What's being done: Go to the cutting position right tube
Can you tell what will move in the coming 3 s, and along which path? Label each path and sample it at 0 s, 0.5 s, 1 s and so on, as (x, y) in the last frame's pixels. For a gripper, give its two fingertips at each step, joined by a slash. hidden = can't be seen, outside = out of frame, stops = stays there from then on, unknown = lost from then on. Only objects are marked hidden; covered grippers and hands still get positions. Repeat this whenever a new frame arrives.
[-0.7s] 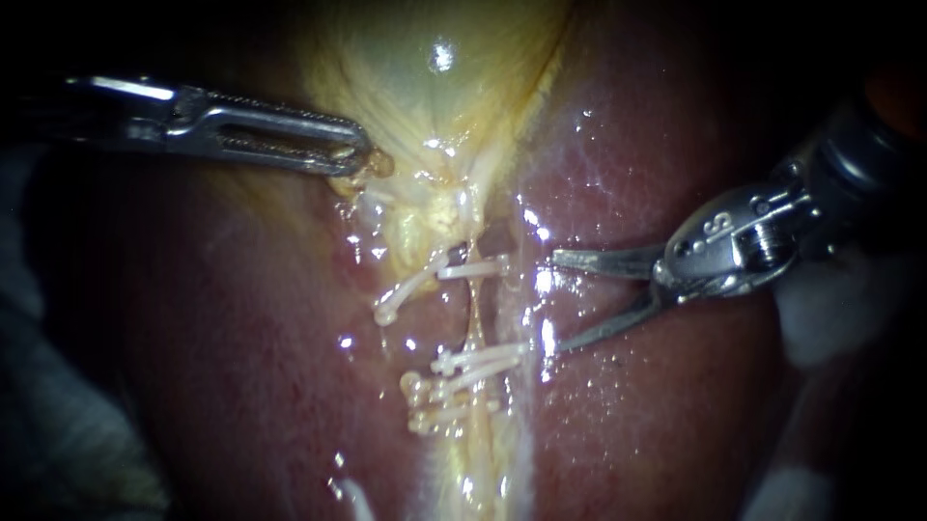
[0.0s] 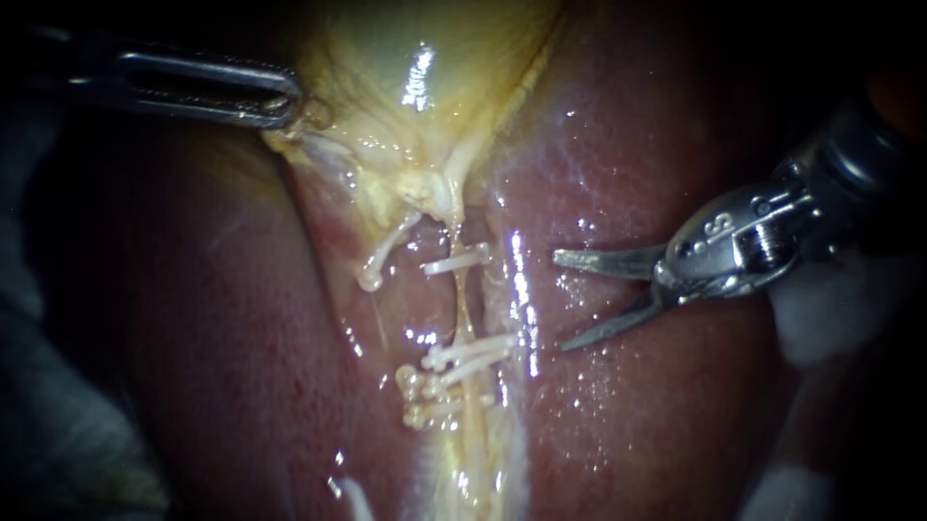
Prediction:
thin tube with white clips: (462, 317) (459, 318) (455, 319) (450, 320) (443, 321) (435, 321) (433, 322)
right gripper: (553, 258)/(559, 349) (516, 265)/(524, 353) (474, 275)/(480, 354) (432, 286)/(436, 354) (389, 299)/(395, 361) (346, 312)/(357, 372) (331, 308)/(350, 372)

